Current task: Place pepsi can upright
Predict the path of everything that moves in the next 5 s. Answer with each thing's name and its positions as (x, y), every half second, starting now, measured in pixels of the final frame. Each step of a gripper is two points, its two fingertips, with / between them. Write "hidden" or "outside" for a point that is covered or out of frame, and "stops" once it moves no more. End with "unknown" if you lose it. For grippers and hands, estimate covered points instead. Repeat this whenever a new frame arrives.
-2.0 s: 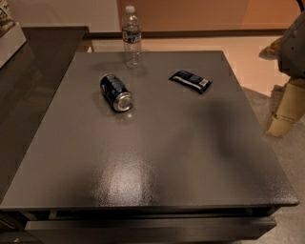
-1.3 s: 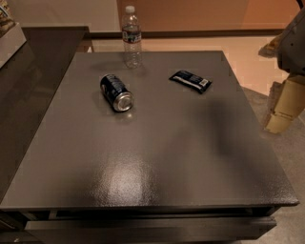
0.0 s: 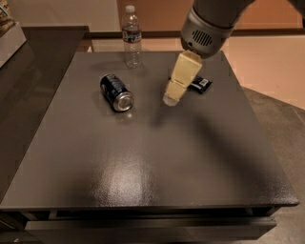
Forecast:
blue pepsi can: (117, 93) (117, 93) (117, 93) (117, 93) (117, 93) (117, 93) (117, 93) (118, 93) (122, 92) (126, 90) (127, 80)
robot gripper: (169, 104)/(185, 47) (139, 98)/(164, 50) (114, 93)/(154, 57) (99, 94)/(151, 61) (92, 93)/(149, 65) (92, 92)/(150, 66) (91, 92)/(149, 68) (95, 93)/(145, 73) (107, 96)/(136, 83) (112, 94)/(135, 83) (111, 83)/(133, 72)

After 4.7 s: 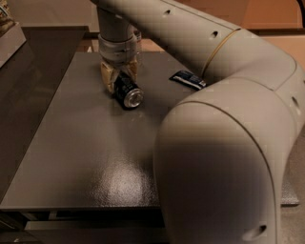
blue pepsi can: (126, 89) (128, 76) (125, 68) (121, 63) (119, 65) (120, 71) (122, 77) (123, 83) (123, 89) (123, 92) (123, 94)
robot gripper: (112, 92)/(134, 81) (111, 78)/(133, 68) (108, 70)/(127, 59) (103, 65)/(119, 52) (103, 67)/(117, 52) (105, 72)/(118, 55) (110, 79)/(122, 60) (111, 86)/(123, 67) (111, 91)/(123, 72) (112, 94)/(123, 75) (112, 96)/(124, 78)

